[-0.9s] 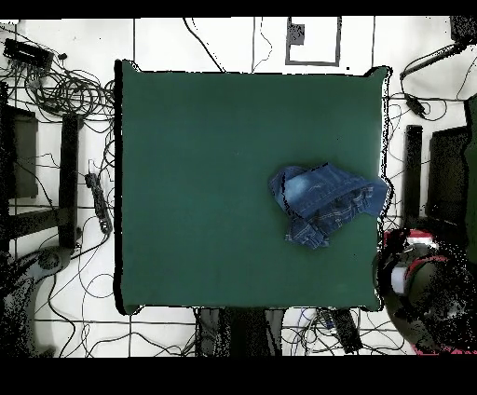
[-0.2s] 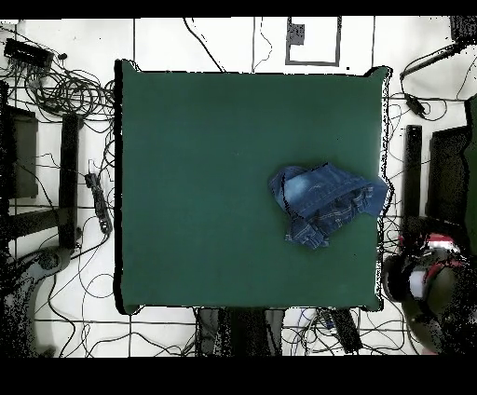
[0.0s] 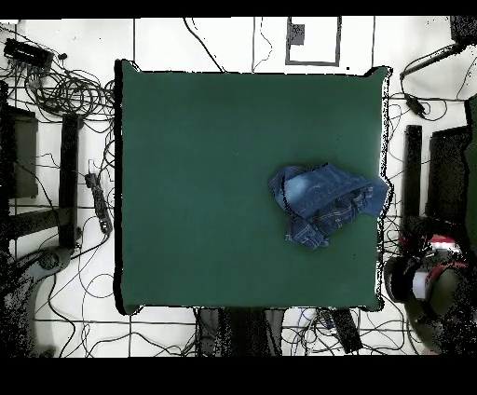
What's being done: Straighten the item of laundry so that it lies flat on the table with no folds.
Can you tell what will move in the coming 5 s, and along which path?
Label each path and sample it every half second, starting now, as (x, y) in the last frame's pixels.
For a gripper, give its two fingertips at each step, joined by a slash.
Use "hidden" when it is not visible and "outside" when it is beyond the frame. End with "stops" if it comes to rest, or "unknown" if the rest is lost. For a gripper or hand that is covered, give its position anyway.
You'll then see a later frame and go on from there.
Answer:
gripper: (428, 239)/(427, 258) (426, 247)/(425, 265) (395, 241)/(396, 258) (372, 232)/(373, 248) (357, 228)/(358, 243) (347, 217)/(349, 231) (340, 209)/(342, 223) (339, 207)/(340, 221) (352, 182)/(352, 197) (363, 145)/(362, 160) (342, 141)/(342, 156)

